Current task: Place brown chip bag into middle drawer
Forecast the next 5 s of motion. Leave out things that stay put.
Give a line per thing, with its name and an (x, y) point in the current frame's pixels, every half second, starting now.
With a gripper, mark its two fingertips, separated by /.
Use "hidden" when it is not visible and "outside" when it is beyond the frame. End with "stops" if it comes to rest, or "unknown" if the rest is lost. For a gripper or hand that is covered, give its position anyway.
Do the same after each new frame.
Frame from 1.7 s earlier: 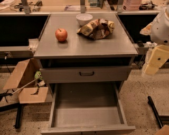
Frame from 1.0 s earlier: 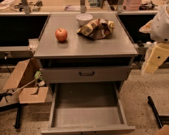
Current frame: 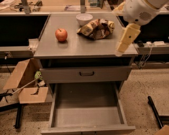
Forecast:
robot gripper: (119, 55)/(112, 12) (106, 56)/(104, 17) (94, 57)/(95, 22) (94, 56)/(97, 21) (94, 51)/(100, 17) (94, 45)/(101, 13) (93, 43)/(101, 12) (91, 41)/(99, 12) (89, 39)/(96, 15) (88, 37)/(93, 18) (88, 32)/(91, 23)

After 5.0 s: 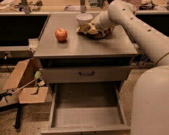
brown chip bag: (96, 29) (99, 28) (101, 26) (101, 25) (104, 27) (107, 31) (106, 36) (105, 56) (101, 73) (99, 77) (96, 90)
robot gripper: (88, 32)/(91, 23) (91, 27)/(94, 21) (94, 23)/(96, 18) (96, 22)/(98, 18) (102, 23)/(105, 19) (108, 27)/(110, 22) (106, 32)/(108, 27) (101, 52)/(104, 47) (97, 70)/(99, 65) (95, 73)/(97, 69) (91, 87)/(93, 83)

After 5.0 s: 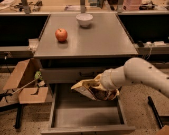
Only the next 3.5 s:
brown chip bag: (96, 90) (95, 94) (93, 97) (92, 99) (91, 102) (91, 102) (91, 102) (89, 104)
robot gripper: (91, 87)/(93, 83) (90, 91)/(92, 87) (89, 94)/(91, 90) (87, 96)/(89, 92) (84, 100)/(86, 96) (84, 100)/(86, 96) (84, 100)/(86, 95) (83, 102)/(85, 94)

